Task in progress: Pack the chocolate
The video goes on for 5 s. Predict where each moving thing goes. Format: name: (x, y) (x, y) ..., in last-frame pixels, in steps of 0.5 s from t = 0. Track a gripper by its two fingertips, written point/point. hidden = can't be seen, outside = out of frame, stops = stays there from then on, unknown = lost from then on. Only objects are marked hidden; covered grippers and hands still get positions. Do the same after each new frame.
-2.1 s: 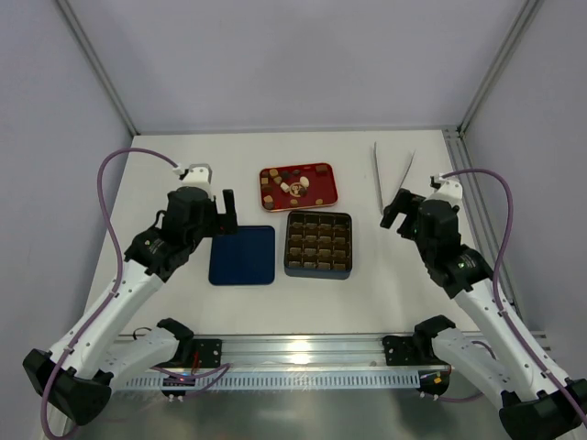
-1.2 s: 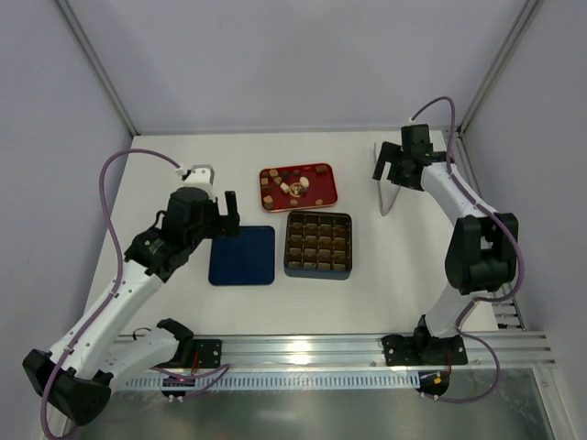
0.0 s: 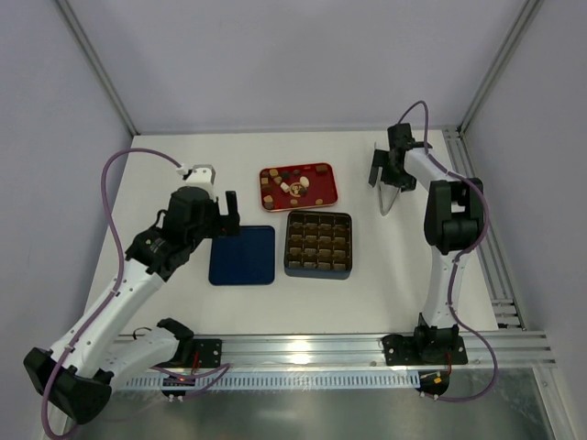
metal tongs: (389, 179) (389, 179) (386, 177) (385, 176) (389, 173) (385, 172) (368, 177) (332, 188) (300, 193) stops
right gripper: (371, 185)/(400, 191) (372, 188)/(399, 192) (374, 187)/(395, 191) (374, 186)/(394, 191) (379, 181)/(395, 185) (379, 179)/(393, 182) (365, 186)/(378, 185) (332, 197)/(342, 192) (301, 202)/(311, 196) stops

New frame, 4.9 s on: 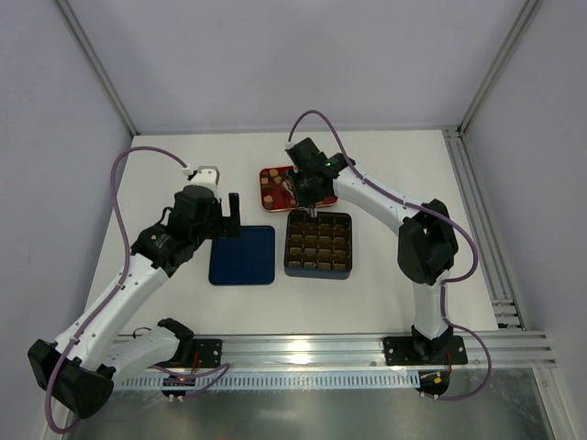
metal tongs: (299, 197) (302, 187) (320, 203) (317, 232) (318, 234) (318, 232) (319, 223) (323, 199) (318, 198) stops
white square chocolate: (285, 186) (285, 173) (296, 180) (293, 214) (296, 218) (296, 224) stops
right gripper: (300, 204)/(308, 200) (303, 196)/(311, 192) (322, 215)/(331, 210) (321, 244)/(329, 238) (322, 245)/(331, 238) (321, 245)/(332, 237) (320, 236)/(332, 228) (321, 209)/(333, 202) (318, 208)/(329, 202) (318, 208)/(327, 203) (318, 204)/(327, 199)

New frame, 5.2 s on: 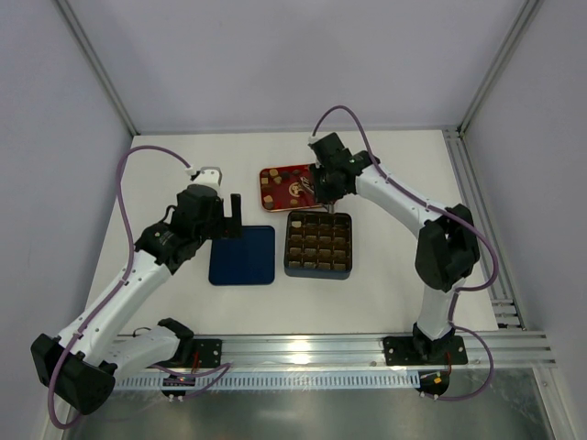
metal tongs: (317, 193) (326, 191) (333, 218) (337, 237) (338, 238) (337, 234) (331, 212) (323, 191) (319, 190) stops
dark round chocolate: (303, 183) (305, 173) (309, 198) (312, 217) (312, 222) stops
right gripper: (318, 202)/(327, 197) (329, 201)/(337, 196) (338, 230)/(347, 224) (342, 249)/(350, 242) (340, 250)/(350, 242) (338, 247)/(350, 238) (332, 224)/(343, 216) (324, 201)/(334, 194) (319, 199)/(330, 193) stops

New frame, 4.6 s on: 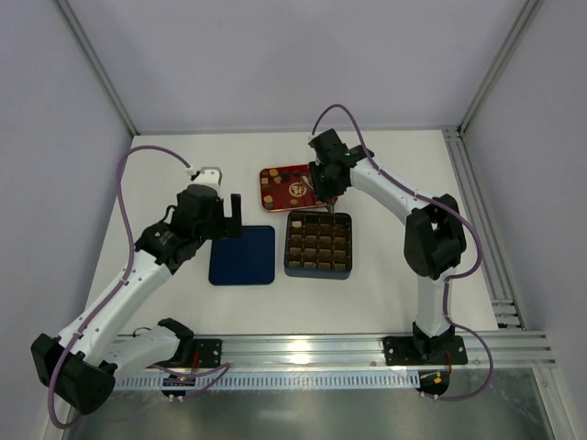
metal tongs: (317, 192) (318, 191) (321, 187) (328, 187) (339, 209) (349, 229) (351, 237) (352, 236) (351, 236) (345, 222) (338, 200)
white oval chocolate: (304, 181) (305, 181) (308, 177) (311, 174) (319, 191) (326, 208) (329, 217) (331, 218) (327, 223) stops
right gripper: (318, 200)/(327, 194) (319, 198)/(327, 193) (321, 193)/(330, 188) (329, 194)/(337, 190) (343, 220)/(351, 214) (355, 242)/(363, 236) (355, 249)/(363, 242) (355, 250)/(365, 242) (354, 250)/(365, 242) (348, 235)/(360, 227) (339, 210)/(351, 203)

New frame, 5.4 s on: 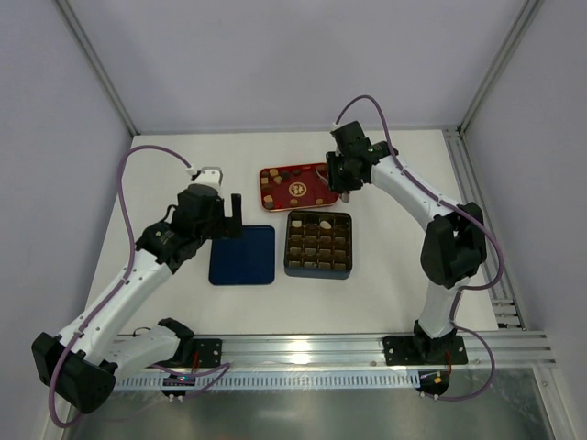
metal tongs: (334, 183) (334, 181) (334, 181) (332, 181) (332, 181) (334, 184) (340, 191) (350, 207) (362, 229) (368, 242) (368, 242)
brown square chocolate: (321, 169) (321, 169) (321, 169) (321, 169) (322, 169) (324, 171) (327, 176) (332, 189) (338, 209) (346, 221) (346, 222)
right gripper: (332, 190)/(344, 184) (332, 188)/(343, 182) (331, 187)/(342, 181) (329, 186)/(340, 181) (330, 185)/(339, 182) (332, 189)/(341, 185) (340, 197)/(348, 193) (351, 216)/(360, 211) (364, 241)/(373, 234) (367, 252)/(376, 246) (366, 253)/(376, 246)

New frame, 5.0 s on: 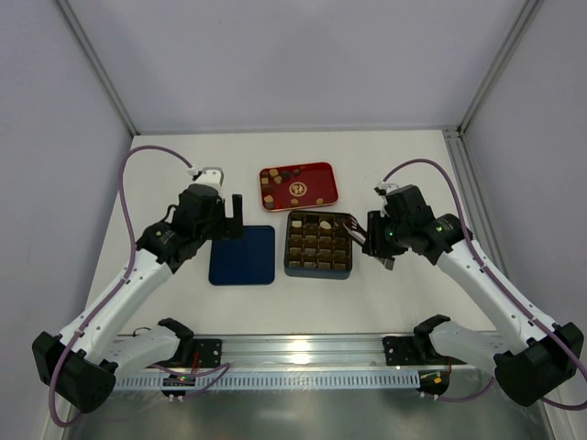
metal tongs: (368, 242) (368, 242) (342, 210) (303, 187) (287, 190) (287, 192) (287, 192) (286, 191) (284, 188) (286, 192) (291, 199)
right gripper: (366, 253)/(376, 246) (365, 253)/(377, 245) (343, 221)/(354, 213) (306, 195)/(315, 188) (289, 198)/(298, 191) (289, 200)/(298, 192) (289, 200)/(298, 193) (288, 198)/(296, 191) (286, 195)/(294, 189) (288, 199)/(296, 193) (293, 207)/(302, 200)

